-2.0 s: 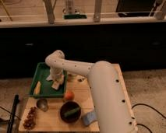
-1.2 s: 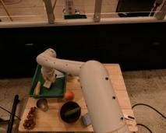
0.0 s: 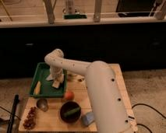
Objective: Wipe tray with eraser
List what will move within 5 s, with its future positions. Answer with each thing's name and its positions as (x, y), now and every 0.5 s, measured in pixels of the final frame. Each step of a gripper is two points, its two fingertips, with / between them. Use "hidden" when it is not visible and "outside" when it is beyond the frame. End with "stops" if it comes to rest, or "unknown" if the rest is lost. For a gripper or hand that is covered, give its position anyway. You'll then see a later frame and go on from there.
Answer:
wooden eraser: (57, 83) (56, 85) (55, 88) (56, 88) (54, 82) (48, 83) (47, 89) (53, 88) (54, 85) (52, 84) (52, 84)
robot's right gripper: (57, 83)/(56, 83) (49, 82)/(48, 82) (48, 88)/(47, 88) (56, 89)/(55, 88) (55, 81)/(54, 81) (46, 82)/(45, 82) (46, 89)/(45, 89) (52, 89)/(51, 89) (52, 85)/(51, 85) (51, 84)/(50, 84) (51, 84)/(50, 84)

